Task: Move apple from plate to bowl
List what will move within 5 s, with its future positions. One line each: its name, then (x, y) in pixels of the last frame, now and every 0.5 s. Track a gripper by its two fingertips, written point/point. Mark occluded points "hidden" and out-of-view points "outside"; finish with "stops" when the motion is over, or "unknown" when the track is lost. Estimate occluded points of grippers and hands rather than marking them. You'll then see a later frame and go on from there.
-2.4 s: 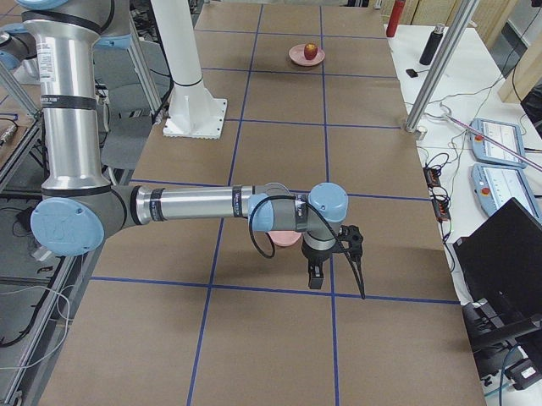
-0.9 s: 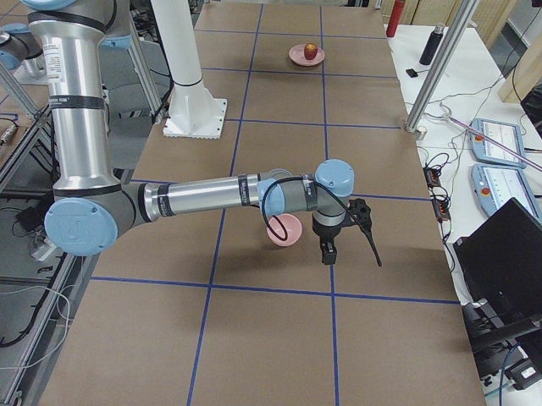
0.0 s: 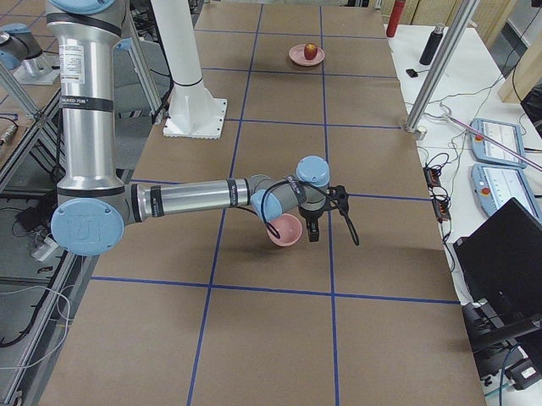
pink bowl: (285, 230) (285, 230) (285, 230) (287, 226) (294, 210) (301, 186) (307, 148) (308, 125) (301, 120) (294, 115) (290, 113)
robot's right gripper: (307, 215)/(311, 239) (288, 228)/(291, 251) (283, 235)/(285, 254) (282, 240)/(284, 250) (288, 233)/(288, 234) (308, 196)/(308, 197) (311, 155)/(311, 156) (302, 127)/(302, 128) (290, 122)/(290, 123) stops

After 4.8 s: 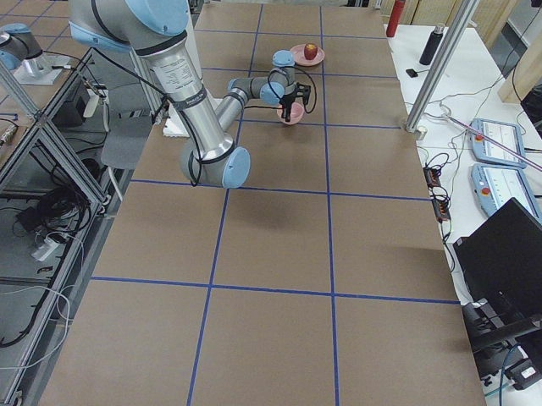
robot's left gripper: outside outside outside outside/(312, 2) (320, 10)/(318, 16) (320, 25)/(318, 32) (320, 36)/(317, 44) (321, 42)/(317, 50) (318, 46)/(314, 53) (316, 47)/(312, 55) (315, 49)/(311, 57)
robot's right gripper: (288, 122)/(288, 122) (288, 122)/(288, 123) (295, 112)/(292, 125) (322, 119)/(321, 136) (340, 165)/(345, 185) (320, 236)/(330, 262) (305, 257)/(312, 285) stops

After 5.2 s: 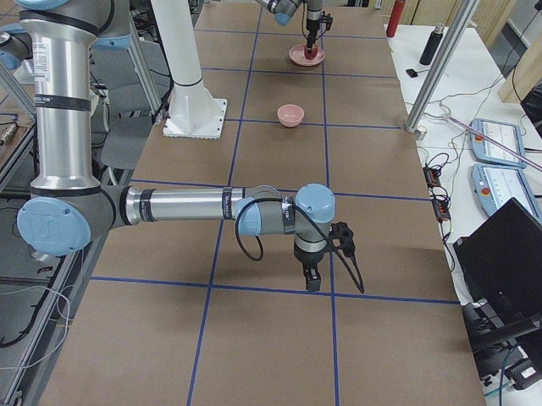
red apple: (311, 52) (311, 52) (311, 50) (311, 48) (305, 63) (297, 84) (294, 96) (292, 107) (291, 112) stops
robot's left gripper: (315, 49)/(311, 57) (314, 51)/(310, 59) (314, 52)/(311, 59) (314, 49)/(310, 55) (309, 60)/(308, 68) (297, 81)/(297, 90) (294, 98)/(294, 108) (293, 108)/(294, 117) stops

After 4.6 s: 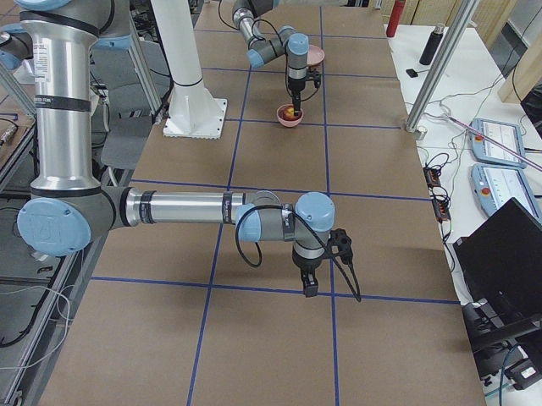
robot's left gripper: (296, 107)/(297, 118) (297, 105)/(298, 116) (301, 87)/(300, 97) (314, 51)/(311, 61) (321, 18)/(318, 28) (311, 1)/(311, 8) outside stops
robot's right gripper: (301, 263)/(307, 292) (301, 261)/(307, 290) (301, 261)/(307, 290) (297, 268)/(302, 297) (297, 271)/(300, 302) stops

